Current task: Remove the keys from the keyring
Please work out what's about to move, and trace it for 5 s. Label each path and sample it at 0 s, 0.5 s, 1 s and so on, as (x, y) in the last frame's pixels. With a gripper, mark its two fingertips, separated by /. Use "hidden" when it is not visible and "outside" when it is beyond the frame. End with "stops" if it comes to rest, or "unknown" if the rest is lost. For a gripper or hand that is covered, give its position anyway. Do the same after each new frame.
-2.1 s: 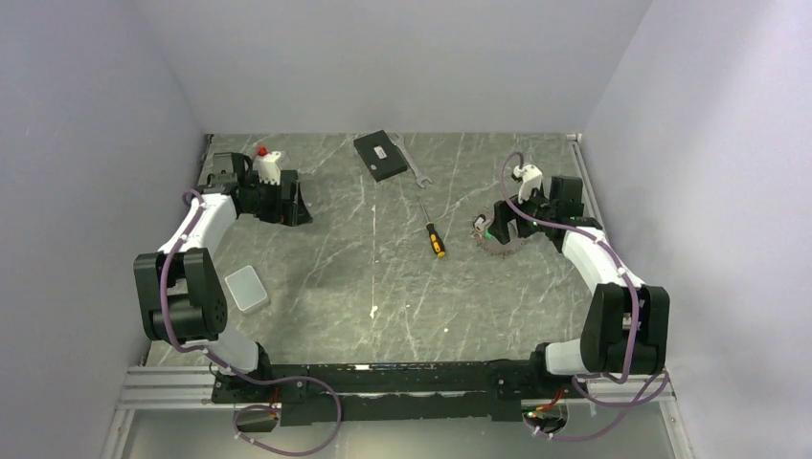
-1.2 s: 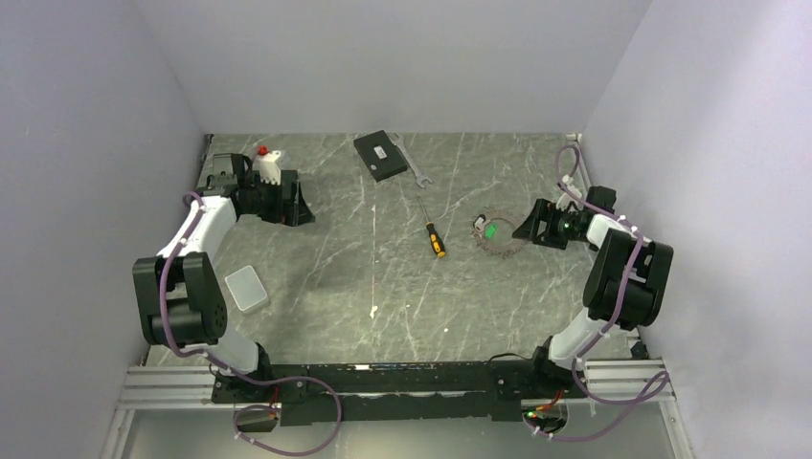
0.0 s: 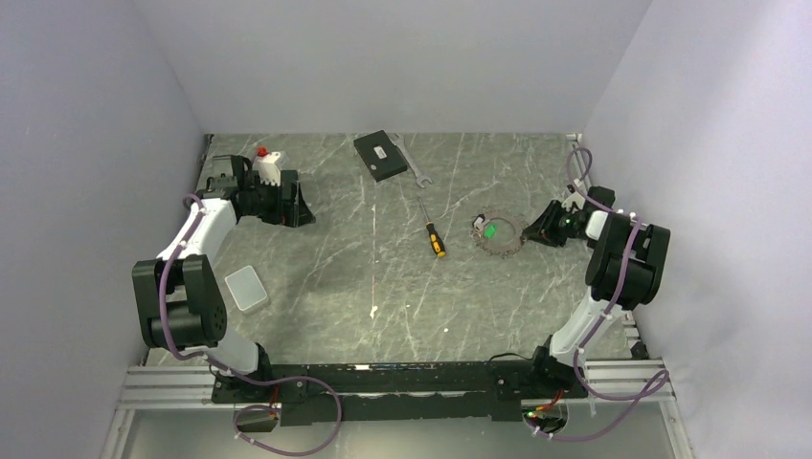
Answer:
large flat metal keyring: (500, 233) (500, 233) (500, 233) (505, 231) (515, 212) (493, 203) (454, 207) (435, 219) (426, 223) hidden (354, 141)
key with green tag: (490, 232) (490, 232) (490, 232) (496, 233) (515, 223) (495, 216) (454, 219) (436, 230) (425, 235) hidden (339, 118)
key with black tag: (478, 222) (478, 222) (478, 222) (482, 232) (505, 233) (484, 234) (445, 238) (433, 236) (434, 256) hidden (345, 138)
robot's left gripper: (290, 213)/(314, 219) (290, 213)/(314, 218) (290, 213)/(314, 218) (289, 213)/(314, 218) (289, 213)/(314, 218) (299, 200)/(321, 208) (357, 185)/(367, 206) (405, 216)/(408, 240) (415, 227)/(415, 227) (368, 178)/(368, 178) (351, 149)/(351, 149)
robot's right gripper: (524, 233)/(529, 236) (526, 234)/(529, 237) (526, 237)/(527, 239) (537, 222)/(538, 222) (541, 195)/(541, 195) (518, 175)/(519, 175) (472, 181)/(472, 181) (447, 198)/(448, 197) (445, 202)/(447, 199) (477, 180)/(492, 178) (476, 181)/(490, 179)

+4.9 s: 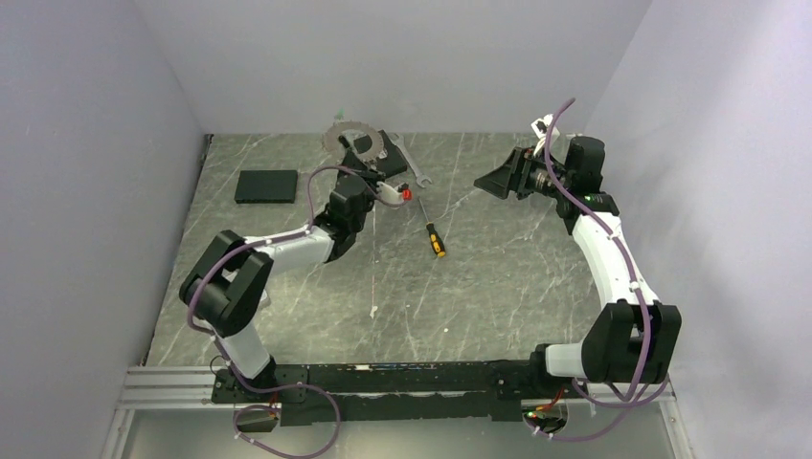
large flat metal keyring: (353, 142) (363, 136) (372, 159) (394, 190) (397, 200) (407, 206) (416, 213) (413, 208) (415, 201) (421, 182) (429, 159)
key with green tag: (339, 118) hidden hidden (384, 217) hidden hidden (439, 252) (430, 250) (436, 248) (431, 228) (425, 199)
key with black tag: (344, 139) (358, 128) hidden hidden (391, 222) (405, 238) (429, 250) (422, 249) (428, 250) (425, 231) (421, 202)
robot's left gripper: (351, 151)/(351, 151) (361, 149)/(361, 149) (358, 160)/(358, 160) (375, 200)/(375, 200) (385, 203)/(385, 203) (397, 205)/(397, 205) (400, 211)/(400, 211) (395, 203)/(395, 203) (397, 198)/(397, 198) (378, 178)/(392, 188) (371, 179)/(387, 195)
robot's right gripper: (476, 181)/(490, 178) (475, 182)/(490, 180) (475, 185)/(490, 181) (474, 190)/(489, 185) (472, 196)/(486, 187) (455, 223)/(463, 198) (444, 222)/(446, 203) (435, 220)/(434, 214) (430, 214)/(430, 213) (433, 198)/(433, 199) (437, 171)/(437, 172)

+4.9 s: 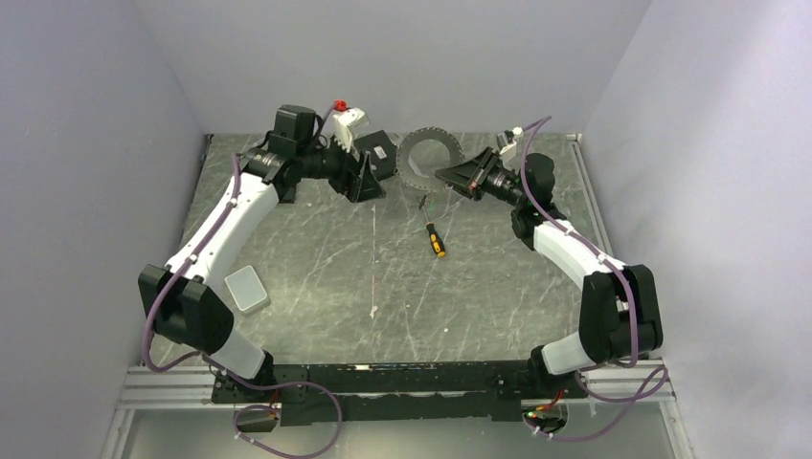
key with black tag: (421, 203) (420, 197) (424, 187) (423, 185) (424, 185) (424, 185) (421, 185) (419, 186) (420, 187) hidden hidden
robot's left gripper: (369, 178)/(386, 193) (397, 192)/(406, 205) (419, 190)/(425, 203) (427, 189)/(433, 199) (428, 189)/(431, 193) (423, 189)/(429, 195) (422, 185)/(429, 193) (416, 185)/(422, 193) stops

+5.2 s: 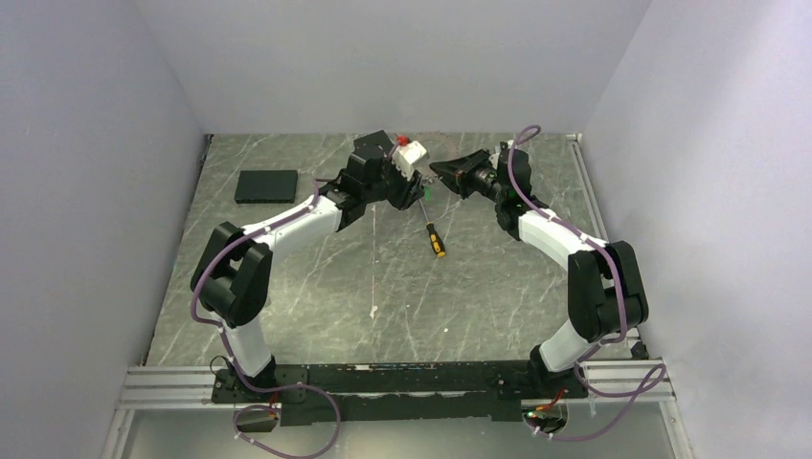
large flat metal keyring: (429, 155) (428, 154) (422, 166) (404, 196) (387, 232) (395, 245) (391, 254) (379, 263) (373, 271) (378, 278) (376, 280)
key with green tag: (426, 194) (425, 192) (426, 201) (413, 211) (385, 222) (387, 249) (385, 259) (375, 264) (369, 270) stops
robot's left gripper: (416, 185)/(424, 193) (418, 185)/(421, 187) (419, 198)/(419, 198) (399, 206)/(399, 206) (382, 214)/(382, 214) (381, 230)/(381, 230) (380, 242)/(380, 242) (374, 244)/(374, 244) (366, 253)/(366, 253) (374, 252)/(374, 252) (376, 250)/(376, 250)
robot's right gripper: (431, 166)/(431, 169) (429, 163)/(429, 166) (430, 172)/(430, 175) (427, 185)/(428, 191) (416, 193)/(418, 198) (416, 207)/(421, 201) (426, 193)/(442, 166) (412, 216)/(417, 187) (396, 248)/(396, 228) (387, 257)/(385, 243) (383, 267)/(382, 255)

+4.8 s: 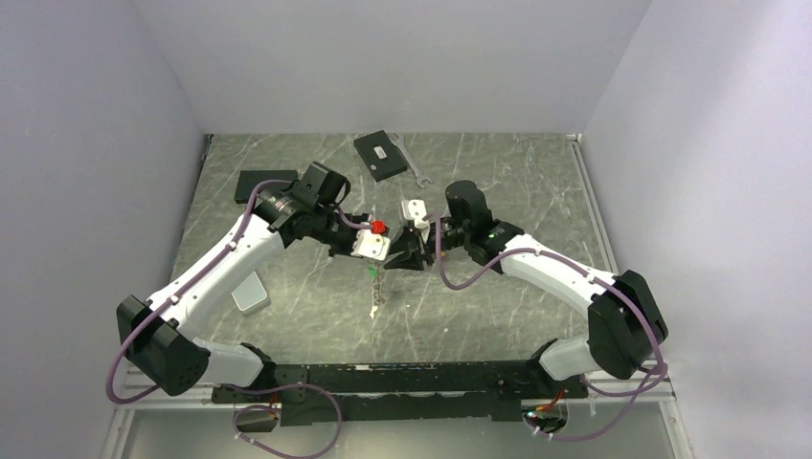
large flat metal keyring: (377, 279) (376, 281) (377, 282) (378, 283) (377, 281) (379, 278) (383, 272) (384, 269) (388, 268) (394, 264) (398, 260)
key with green tag: (373, 271) (372, 276) (374, 276) (377, 276) (374, 274) (374, 273) (376, 269) (377, 266) (382, 267) (386, 265) (388, 261)
robot's right gripper: (384, 266)/(382, 254) (383, 264)/(382, 252) (382, 264)/(381, 253) (381, 263)/(380, 255) (379, 259)/(379, 258) (381, 252)/(381, 251) (380, 249)/(380, 249) (380, 243)/(380, 242) stops

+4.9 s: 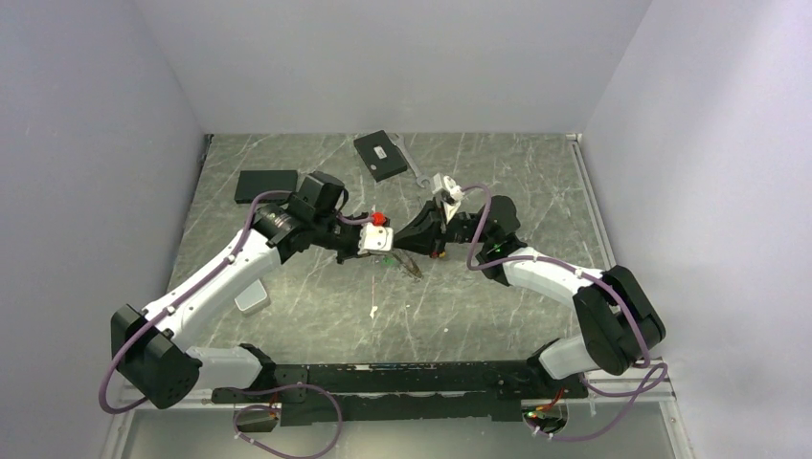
large flat metal keyring: (400, 259) (386, 267) (387, 270) (386, 270) (387, 264) (383, 257) (384, 251) (385, 254) (381, 251) (383, 241) (381, 251)
key with green tag: (390, 261) (379, 262) (382, 270) (383, 274) (386, 267) (390, 257) (393, 248) (394, 241) (389, 245) (396, 243) (391, 252)
robot's right gripper: (386, 242)/(386, 242) (387, 244)/(387, 243) (387, 246)/(387, 246) (383, 252)/(383, 252) (396, 240)/(396, 226) (406, 231)/(412, 205) (397, 249)/(406, 222) (388, 252)/(396, 228) (394, 233)/(395, 231) (398, 230)/(399, 230) (402, 231)/(405, 225)

